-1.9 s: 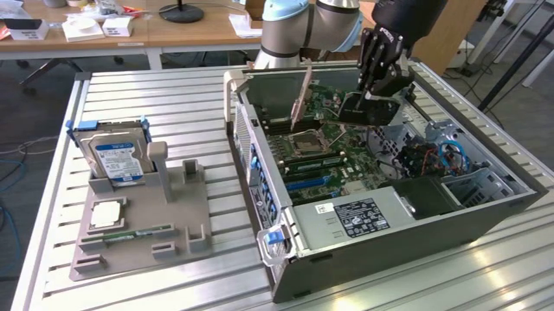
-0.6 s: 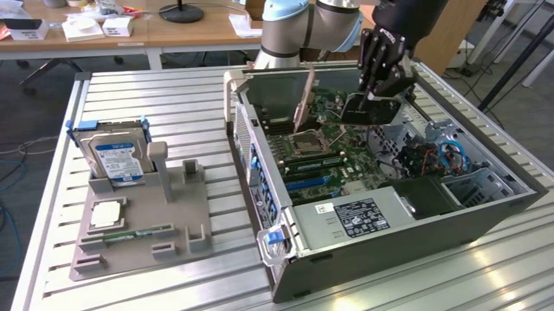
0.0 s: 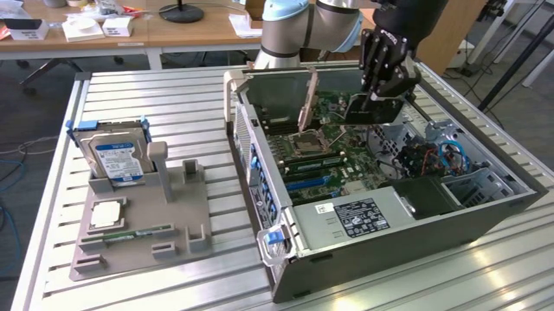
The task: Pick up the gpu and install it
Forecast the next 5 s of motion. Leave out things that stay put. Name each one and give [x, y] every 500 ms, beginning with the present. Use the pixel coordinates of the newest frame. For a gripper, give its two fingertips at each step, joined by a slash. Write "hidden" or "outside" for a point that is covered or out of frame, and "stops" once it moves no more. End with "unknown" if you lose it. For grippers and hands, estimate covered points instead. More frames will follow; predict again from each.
graphics card with metal bracket: [352, 106] [352, 107] [352, 108] [352, 109] [352, 110] [352, 111] [351, 111] [350, 114] [350, 117] [348, 120] [347, 123]
gripper: [373, 104]/[377, 111] [373, 104]/[377, 111] [373, 104]/[377, 111] [372, 105]/[377, 111] [372, 105]/[377, 112] [372, 105]/[377, 112] [372, 107]/[377, 114] [370, 110]/[375, 117] [369, 113]/[374, 119] [367, 116]/[373, 123] [366, 120]/[371, 126]

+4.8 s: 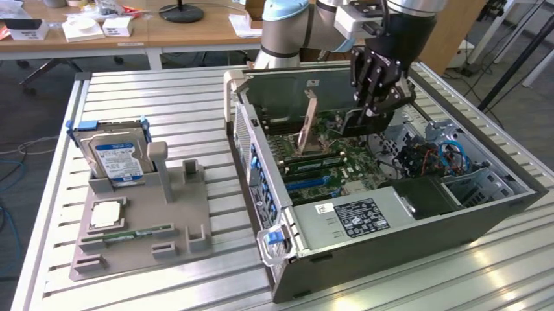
graphics card with metal bracket: [347, 122] [346, 124] [345, 125] [344, 128] [342, 130] [341, 131] [340, 131] [339, 130] [339, 133] [338, 136] [337, 138]
gripper: [366, 119]/[372, 125] [366, 120]/[371, 126] [365, 121]/[370, 128] [363, 124]/[368, 130] [361, 127]/[366, 134] [361, 128]/[366, 134] [360, 127]/[365, 133] [360, 126]/[364, 133] [359, 129]/[363, 135] [358, 131]/[362, 138] [356, 134]/[361, 141]

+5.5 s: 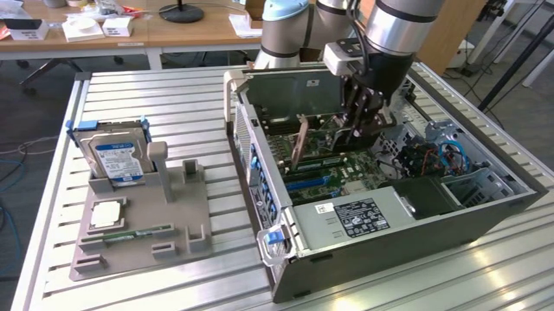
graphics card with metal bracket: [336, 141] [335, 143] [334, 145] [334, 146] [333, 147] [333, 148] [332, 149] [332, 150] [332, 150] stops
gripper: [355, 137]/[360, 143] [354, 139]/[359, 146] [354, 141]/[358, 148] [354, 141]/[358, 148] [353, 143]/[357, 149] [352, 145]/[356, 152] [351, 147]/[355, 153] [351, 148]/[355, 154] stops

